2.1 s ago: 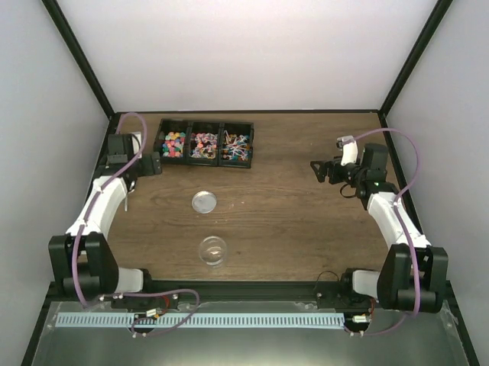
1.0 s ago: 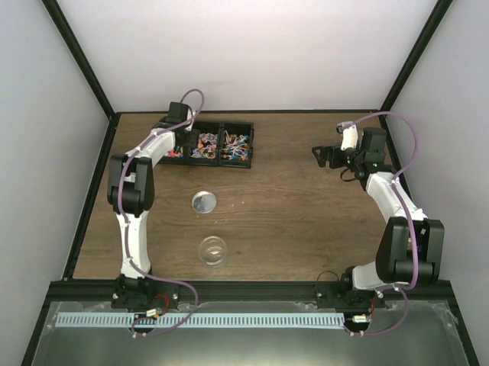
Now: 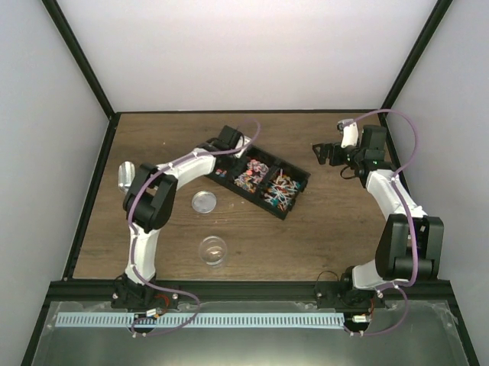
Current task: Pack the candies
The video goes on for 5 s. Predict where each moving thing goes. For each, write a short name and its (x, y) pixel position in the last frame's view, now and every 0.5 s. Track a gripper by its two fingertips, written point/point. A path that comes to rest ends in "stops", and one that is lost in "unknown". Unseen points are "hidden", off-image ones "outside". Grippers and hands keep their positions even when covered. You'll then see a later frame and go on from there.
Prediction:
metal scoop: (127, 181) (127, 181) (127, 181) (128, 181) (131, 178) (163, 174) (216, 171) (224, 172) stops
robot's left gripper: (236, 162)/(241, 165) (232, 157)/(254, 167) (122, 168)/(149, 171) (106, 198)/(126, 197) (123, 192)/(129, 192) (156, 170)/(157, 172) (203, 179)/(204, 181) (210, 177)/(212, 179) (208, 179)/(213, 187) (210, 180)/(213, 186) (211, 182)/(213, 186)
robot's right gripper: (313, 147)/(337, 143) (311, 148)/(333, 144) (295, 149)/(315, 143) (287, 148)/(306, 140) (287, 148)/(306, 140) (271, 145)/(285, 142) (239, 149)/(246, 148) (237, 158)/(239, 158) (237, 163)/(238, 163) stops

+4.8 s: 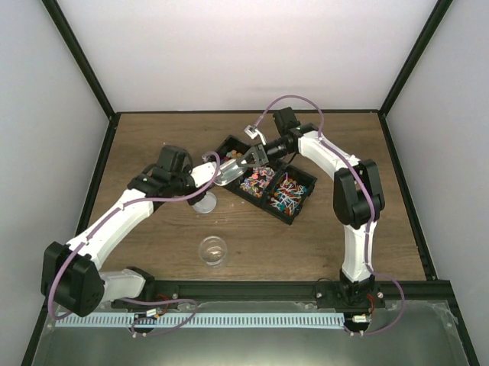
metal scoop: (225, 175) (222, 174) (187, 168) (179, 163) (177, 163) (177, 164) (177, 165) (177, 165) (179, 165) (182, 167) (183, 167)
clear round jar: (213, 251) (213, 251) (213, 251) (213, 251) (213, 251) (213, 251) (209, 249) (207, 248) (215, 236) (227, 225) (227, 223)
robot's left gripper: (211, 181)/(214, 186) (208, 181)/(210, 183) (178, 180)/(180, 182) (171, 178)/(173, 179) (169, 179)/(172, 180) (169, 180)/(172, 181) (170, 180)/(172, 181) (170, 180)/(173, 181) (171, 180)/(173, 181) (174, 182)/(177, 183) (175, 181)/(177, 182)
robot's right gripper: (238, 165)/(238, 165) (236, 167)/(241, 166) (243, 198)/(247, 181) (235, 258)/(228, 231) (230, 264)/(227, 236) (223, 262)/(223, 235) (213, 261)/(213, 233) (208, 263)/(208, 235) (213, 249)/(216, 224) (225, 235)/(233, 210) (228, 229)/(236, 203)

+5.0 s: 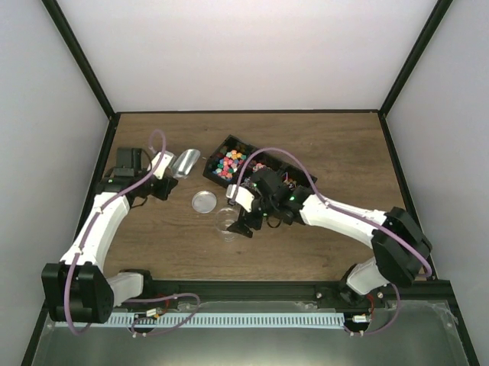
black three-compartment candy tray: (260, 179) (260, 179) (260, 179) (258, 181) (255, 187) (251, 191) stops
metal scoop: (183, 167) (195, 163) (207, 168) (208, 171) (206, 175) (212, 176) (219, 171) (227, 163) (235, 154) (242, 146) (246, 147)
pink and orange star candies: (229, 165) (229, 165) (229, 165) (228, 166) (224, 171) (221, 174) stops
robot's left gripper: (175, 180)/(177, 181) (182, 173)/(184, 174) (194, 175)/(196, 176) (195, 176)/(197, 178) (191, 180)/(193, 182) (188, 181)/(190, 184) (200, 183)/(202, 185) (199, 159)/(201, 161) (213, 151)/(214, 153) (228, 152)/(229, 154) (227, 152)/(232, 162)
robot's right gripper: (229, 228)/(236, 202) (252, 165)/(268, 149) (266, 152)/(278, 142) (263, 160)/(269, 154) (256, 168)/(260, 165) (255, 169)/(258, 166) (253, 169)/(257, 166) (255, 154)/(267, 146) (255, 133)/(258, 128) (252, 139)/(253, 137) (255, 145)/(255, 144)

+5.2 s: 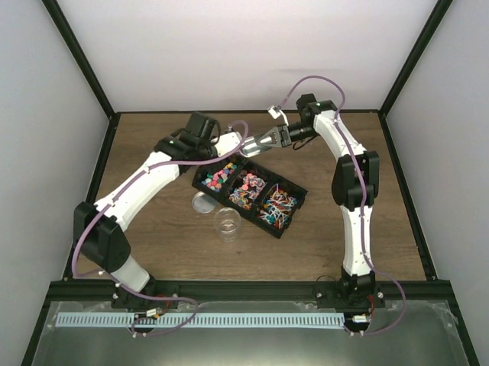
metal scoop: (248, 147) (248, 147) (242, 152) (236, 156) (221, 166) (201, 181) (201, 177) (206, 177) (212, 176) (216, 175) (219, 173)
pink and orange star candies: (219, 176) (219, 176) (219, 176) (219, 176) (219, 176) (219, 176) (219, 176) (221, 173) (223, 169) (226, 166) (229, 165)
robot's left gripper: (224, 150)/(230, 161) (231, 149)/(235, 158) (234, 149)/(236, 154) (233, 155)/(234, 157) (202, 164)/(203, 165) (193, 181)/(195, 182) (194, 174)/(196, 176) (199, 175)/(201, 177) (206, 176)/(208, 178) (213, 176)/(215, 178) (213, 179)/(214, 180)
robot's right gripper: (257, 144)/(257, 144) (258, 143)/(258, 143) (257, 144)/(257, 144) (257, 143)/(258, 142) (260, 155)/(269, 149) (253, 164)/(264, 155) (253, 165)/(263, 157) (253, 166)/(260, 160) (254, 168)/(258, 164) stops

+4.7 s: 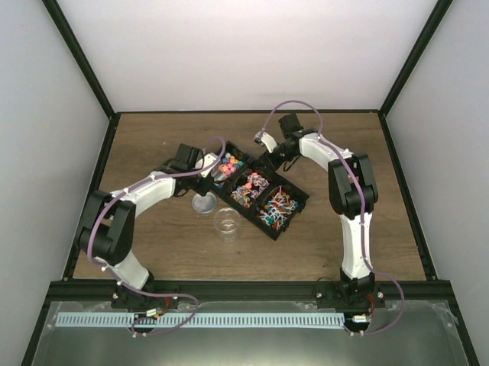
metal scoop: (218, 174) (221, 172) (222, 169) (220, 169) (219, 164) (216, 160) (213, 174) (206, 205) (202, 211) (200, 214) (199, 215)
pink and orange star candies: (228, 165) (230, 165) (231, 163) (229, 164) (225, 161) (221, 159) (216, 174) (207, 207) (203, 212) (202, 216) (213, 218)
robot's left gripper: (211, 180)/(212, 181) (214, 178)/(216, 179) (217, 175)/(219, 177) (212, 176)/(214, 177) (209, 173)/(211, 174) (203, 166)/(205, 168) (196, 182)/(197, 184) (187, 212)/(188, 214) (183, 214)/(184, 217) stops
robot's right gripper: (255, 168)/(258, 164) (255, 170)/(259, 166) (256, 170)/(260, 166) (258, 168)/(262, 164) (262, 169)/(266, 162) (262, 166)/(271, 152) (260, 160)/(268, 142) (259, 174)/(266, 158) stops

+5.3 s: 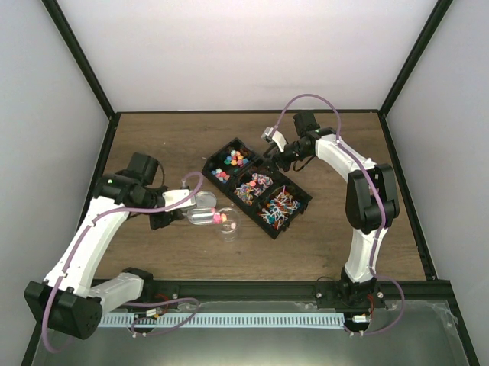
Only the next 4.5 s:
metal scoop: (199, 216) (199, 191) (202, 171) (212, 170) (217, 168) (220, 163) (223, 164) (226, 166) (224, 171) (217, 167)
pink and orange star candies: (222, 219) (228, 225) stops
robot's left gripper: (182, 215)/(182, 217) (180, 201)/(181, 203) (187, 168)/(189, 170) (202, 171)/(204, 173) (207, 169)/(209, 170) (210, 168)/(212, 169) (217, 167)/(219, 168) (218, 174)/(219, 175) (214, 179)/(215, 180) (205, 178)/(207, 179)
robot's right gripper: (257, 172)/(264, 156) (255, 165)/(265, 152) (247, 145)/(259, 137) (246, 150)/(254, 147) (244, 151)/(248, 150) (244, 152)/(247, 151) (245, 152)/(247, 151) (244, 154)/(246, 153) (243, 155)/(247, 154) (245, 157)/(252, 153)

